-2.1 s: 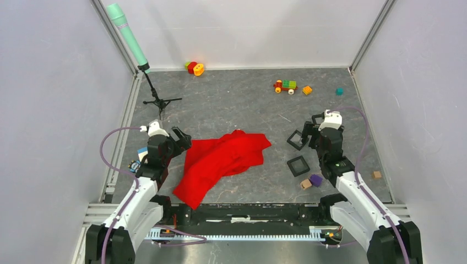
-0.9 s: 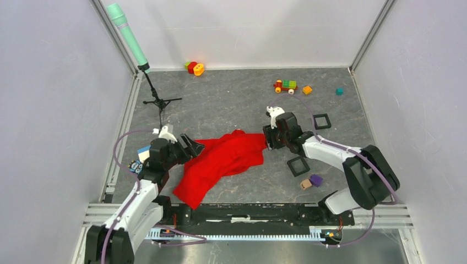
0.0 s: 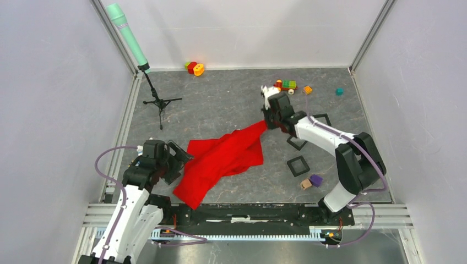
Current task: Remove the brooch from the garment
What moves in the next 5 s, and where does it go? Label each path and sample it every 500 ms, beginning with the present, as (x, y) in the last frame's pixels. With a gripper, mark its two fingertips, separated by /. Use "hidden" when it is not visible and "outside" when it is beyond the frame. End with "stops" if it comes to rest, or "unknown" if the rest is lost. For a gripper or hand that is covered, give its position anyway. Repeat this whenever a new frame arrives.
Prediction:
red T-shirt: (220, 160) (249, 131) (260, 121) (261, 121) (261, 120) (242, 98) (218, 80) (235, 113) (218, 69) (205, 81) (211, 129)
small round brooch: hidden hidden hidden hidden hidden hidden hidden (260, 150) (244, 91) hidden (239, 179)
robot's left gripper: (180, 173)/(193, 158) (198, 180)/(212, 172) (214, 159)/(224, 154) (218, 153)/(227, 147) (224, 141)/(224, 141) (180, 52)/(180, 52) (83, 42)/(83, 42) (169, 46)/(169, 46) (136, 25)/(136, 25) (53, 58)/(53, 58) (141, 33)/(141, 33)
robot's right gripper: (269, 121)/(269, 121) (288, 69)/(288, 69) (286, 93)/(286, 93) (287, 91)/(287, 91) (289, 88)/(289, 88) (309, 25)/(309, 25) outside (306, 27)/(306, 27) (305, 9)/(305, 9) (327, 35)/(327, 35) (289, 45)/(289, 45)

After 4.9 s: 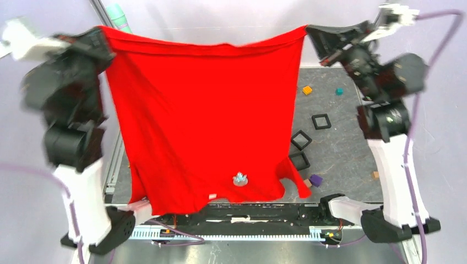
red T-shirt: (208, 121) (222, 154) (226, 138) stops
small round brooch: (240, 179) (234, 177) (237, 159) (237, 156) (237, 156) (237, 156) (236, 158) (236, 158) (236, 158) (237, 158) hidden
green microphone on tripod: (139, 60) (139, 53) (140, 48) (141, 55) stops
robot's left gripper: (101, 26)/(101, 26) (189, 76)/(189, 76) (196, 57)/(201, 52) (206, 98)/(222, 92) (204, 156)/(220, 155) (203, 157)/(213, 156) (206, 153)/(217, 152) (232, 153)/(242, 156) (229, 158)/(242, 162) (233, 159)/(238, 160) (233, 156)/(240, 158)
robot's right gripper: (308, 25)/(308, 25) (271, 92)/(271, 92) (271, 60)/(276, 61) (263, 107)/(274, 106) (262, 156)/(272, 151) (261, 162)/(262, 162) (266, 162)/(268, 161) (265, 156)/(268, 154) (266, 157)/(269, 155) (265, 156)/(267, 155) (257, 158)/(260, 156)

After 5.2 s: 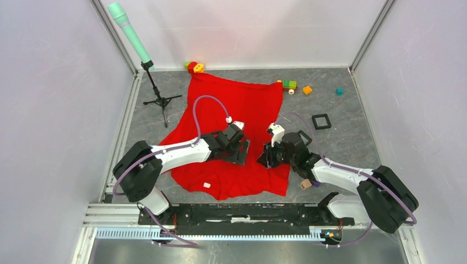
small round brooch: hidden hidden hidden (228, 151) (226, 150) (224, 150) (225, 150) (226, 148) (233, 146) (240, 145) (242, 145)
robot's left gripper: (226, 156)/(243, 161) (231, 158)/(244, 163) (231, 156)/(235, 157) (227, 155)/(229, 155) (225, 153)/(225, 153) (219, 153)/(220, 153) (220, 153)/(221, 153) (223, 152)/(223, 152) (232, 148)/(232, 148) (238, 149)/(238, 149) (239, 149)/(239, 149)
robot's right gripper: (257, 160)/(260, 158) (260, 157)/(264, 155) (261, 157)/(264, 155) (249, 164)/(258, 158) (243, 159)/(252, 154) (241, 157)/(249, 152) (241, 156)/(248, 151) (237, 156)/(247, 145) (244, 154)/(249, 148) (242, 152)/(245, 148) (242, 148)/(242, 148)

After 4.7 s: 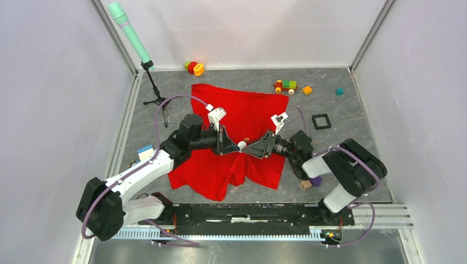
small round brooch: (242, 144) (242, 145) (242, 145) (242, 145) (242, 145) (233, 143) (233, 147) hidden hidden hidden (225, 151)
robot's left gripper: (239, 148)/(239, 148) (239, 149)/(239, 149) (239, 148)/(239, 148) (239, 148)/(239, 148) (238, 148)/(238, 148) (230, 146)/(230, 146) (229, 151)/(229, 151) (219, 150)/(219, 150) (221, 154)/(221, 154) (214, 154)/(214, 154) (213, 147)/(213, 147)
robot's right gripper: (242, 150)/(243, 148) (242, 147)/(242, 147) (242, 146)/(242, 147) (242, 146)/(242, 146) (242, 148)/(243, 147) (243, 148)/(244, 147) (243, 157)/(251, 152) (246, 163)/(250, 160) (247, 170)/(250, 168) (260, 157)/(260, 157) (255, 163)/(265, 156)

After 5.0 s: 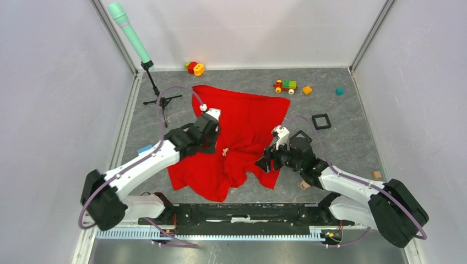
small round brooch: (225, 151) (244, 151) (248, 152) (249, 153) (250, 153) (250, 153) (249, 152) (248, 153) (248, 153) (245, 153) hidden
robot's left gripper: (213, 147)/(213, 147) (240, 153)/(240, 153) (244, 155)/(244, 155) (245, 155)/(245, 155) (246, 155)/(246, 155) (246, 155)/(246, 155) (246, 155)/(246, 155) (245, 156)/(245, 156) (245, 156)/(245, 156) (241, 157)/(241, 157) (241, 163)/(241, 163)
robot's right gripper: (255, 163)/(264, 156) (249, 153)/(255, 146) (250, 156)/(253, 147) (250, 156)/(252, 148) (250, 155)/(252, 148) (250, 154)/(251, 150) (249, 153)/(250, 151) (249, 153)/(249, 152) (249, 151)/(249, 150) (250, 152)/(253, 146) (266, 144)/(280, 140)

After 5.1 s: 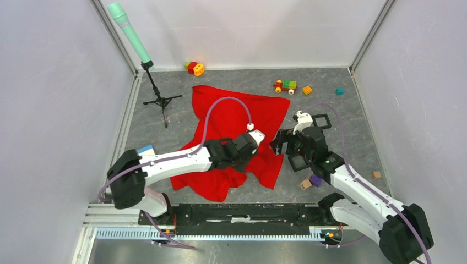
red T-shirt: (231, 142) (227, 139) (221, 131) stops
small round brooch: hidden hidden hidden hidden hidden hidden (237, 151) (241, 150) (244, 151) stops
black square frame box: (298, 161) (298, 161) (298, 161) (287, 163) (277, 165) (274, 166) (262, 166) (261, 162) (260, 160) stops
robot's left gripper: (243, 163)/(243, 163) (227, 153)/(227, 153) (212, 147)/(212, 147) (221, 146)/(221, 146) (224, 147)/(224, 147) (225, 148)/(225, 148) (234, 155)/(234, 155) (236, 157)/(236, 157) (246, 157)/(246, 157) stops
robot's right gripper: (271, 143)/(288, 139) (288, 150)/(307, 149) (287, 160)/(305, 159) (276, 166)/(291, 161) (270, 167)/(285, 162) (269, 167)/(282, 163) (256, 167)/(268, 164) (256, 162)/(267, 160) (255, 159)/(265, 157) stops

